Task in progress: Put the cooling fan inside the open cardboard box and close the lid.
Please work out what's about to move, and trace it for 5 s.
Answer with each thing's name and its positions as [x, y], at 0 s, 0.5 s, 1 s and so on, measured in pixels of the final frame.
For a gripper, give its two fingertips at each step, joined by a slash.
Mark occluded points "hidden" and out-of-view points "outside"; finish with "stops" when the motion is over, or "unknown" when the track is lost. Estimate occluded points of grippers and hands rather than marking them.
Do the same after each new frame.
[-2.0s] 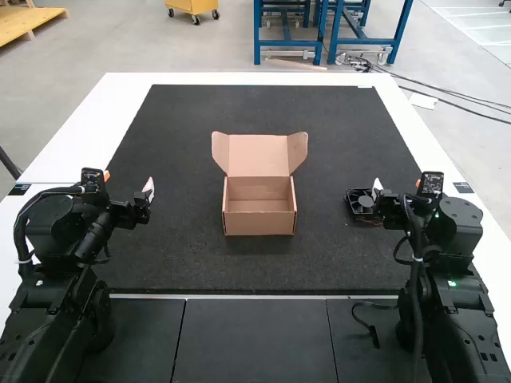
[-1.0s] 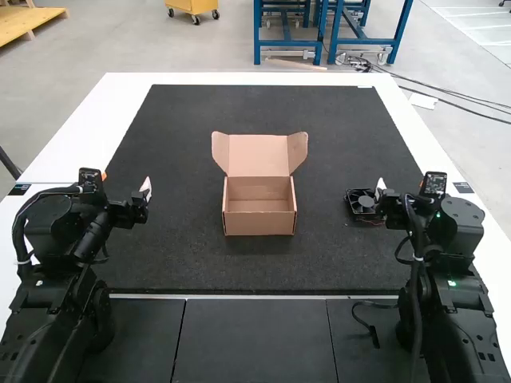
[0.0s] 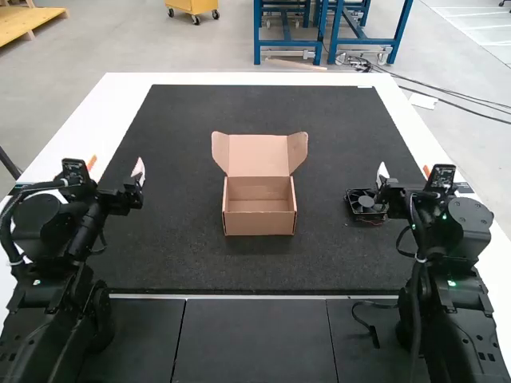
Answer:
left gripper: [140, 158]/[95, 156] [122, 112]/[70, 110] [144, 114]/[99, 110] [177, 129]/[141, 121] [209, 143]/[184, 132] [217, 168]/[184, 148] [212, 168]/[178, 144] [212, 168]/[177, 144] [211, 167]/[176, 144] stops
right gripper: [382, 162]/[425, 166] [389, 130]/[434, 134] [389, 136]/[432, 140] [387, 150]/[428, 154] [385, 165]/[423, 169] [385, 180]/[426, 186] [383, 188]/[422, 190] [387, 192]/[425, 195] [384, 192]/[420, 195] [381, 194]/[416, 196] [380, 199]/[414, 201]

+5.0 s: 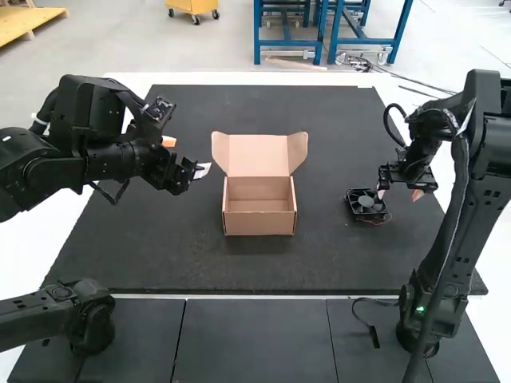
black cooling fan: [366, 204] [366, 204] [366, 204] [364, 205] [362, 207] [364, 183] [368, 174] [357, 175] [317, 175] [289, 180] [268, 188]
left gripper: [211, 164]/[176, 140] [211, 162]/[176, 139] [208, 156]/[172, 133] [208, 154]/[172, 131] [208, 152]/[171, 128] [208, 152]/[171, 129] [202, 153]/[164, 130] [193, 164]/[156, 140] stops
right gripper: [380, 199]/[414, 201] [376, 202]/[409, 205] [381, 203]/[400, 207] [379, 204]/[391, 207] [377, 206]/[382, 208] [380, 184]/[384, 186] [386, 176]/[390, 180] [377, 176]/[382, 182] [338, 177]/[343, 183] [310, 181]/[315, 186] [288, 186]/[294, 191]

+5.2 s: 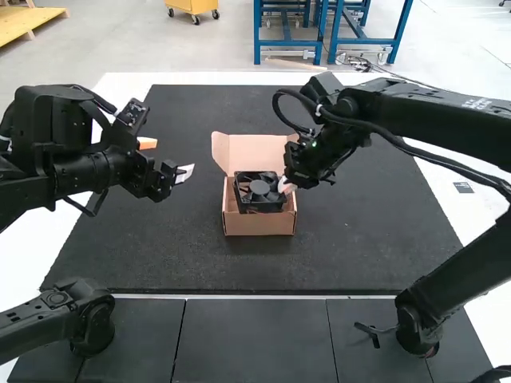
black cooling fan: [259, 191] [254, 185] [254, 182] [256, 183] [258, 190] [260, 199] [263, 209] stops
left gripper: [194, 166]/[157, 142] [194, 165]/[157, 141] [194, 165]/[157, 141] [194, 163]/[157, 139] [194, 165]/[157, 141] [194, 168]/[157, 144] [193, 172]/[157, 148] [193, 168]/[164, 148] [194, 158]/[177, 146] [195, 149]/[190, 145] [197, 151]/[194, 149]
right gripper: [279, 188]/[285, 193] [273, 184]/[278, 188] [271, 181]/[276, 185] [272, 183]/[277, 186] [271, 187]/[278, 190] [269, 192]/[280, 195] [267, 197]/[283, 199] [273, 189]/[288, 192] [285, 174]/[294, 176] [298, 158]/[301, 160] [299, 151]/[301, 153]

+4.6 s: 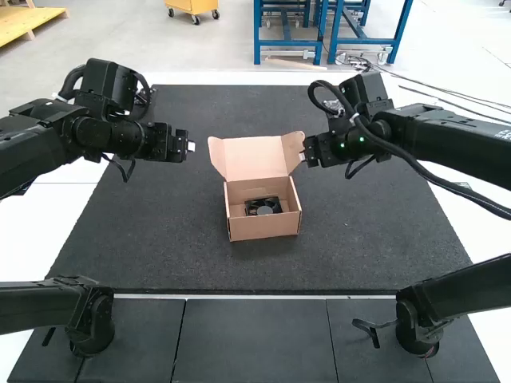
left gripper: [195, 147]/[192, 144] [197, 152]/[195, 150] [199, 157]/[197, 155] [202, 157]/[200, 154] [206, 150]/[204, 147] [209, 145]/[207, 143] [209, 144]/[207, 142] [210, 144]/[207, 142] [214, 144]/[212, 142] [219, 145]/[217, 143] [220, 148]/[217, 146]
right gripper: [300, 155]/[303, 157] [298, 150]/[301, 152] [297, 145]/[299, 147] [293, 139]/[295, 142] [289, 135]/[291, 137] [290, 134]/[292, 136] [293, 134]/[295, 136] [295, 135]/[297, 138] [295, 136]/[297, 138] [294, 138]/[296, 140] [293, 143]/[296, 146]

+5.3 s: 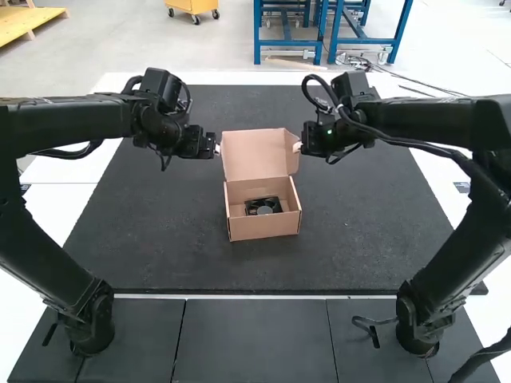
brown cardboard box: [261, 184] [261, 184] [260, 184] [259, 184] [259, 184] [260, 187] [261, 190] [259, 190] [258, 193] [258, 196] [259, 199]
left gripper: [220, 150]/[218, 148] [221, 146]/[219, 144] [220, 152]/[217, 150] [219, 158]/[216, 156] [217, 161]/[216, 159] [220, 161]/[219, 159] [221, 167]/[220, 164] [220, 167]/[219, 164] [221, 175]/[219, 173] [222, 180]/[220, 177] [221, 184]/[220, 182]
right gripper: [293, 147]/[295, 149] [295, 155]/[297, 157] [292, 159]/[295, 161] [292, 166]/[295, 168] [293, 166]/[295, 168] [293, 169]/[295, 172] [295, 179]/[297, 181] [288, 178]/[291, 180] [286, 185]/[288, 187] [285, 192]/[288, 194] [286, 199]/[288, 202]

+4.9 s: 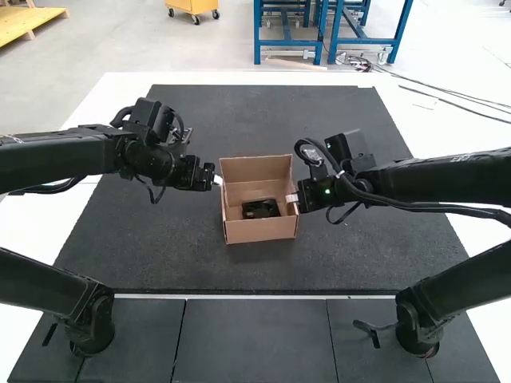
brown cardboard box: [259, 199] [259, 203] [259, 203] [259, 203] [259, 203] [259, 203] [259, 203] [259, 208] stops
left gripper: [222, 182]/[220, 180] [218, 195]/[216, 192] [217, 196]/[216, 194] [200, 145]/[198, 143] [218, 146]/[216, 143] [236, 147]/[235, 144] [245, 154]/[244, 152] [252, 172]/[251, 169] [249, 187]/[247, 185] [246, 199]/[244, 197] [243, 207]/[241, 205]
right gripper: [286, 198]/[288, 200] [287, 206]/[289, 208] [283, 198]/[286, 200] [295, 176]/[298, 178] [296, 170]/[299, 173] [297, 164]/[300, 167] stops

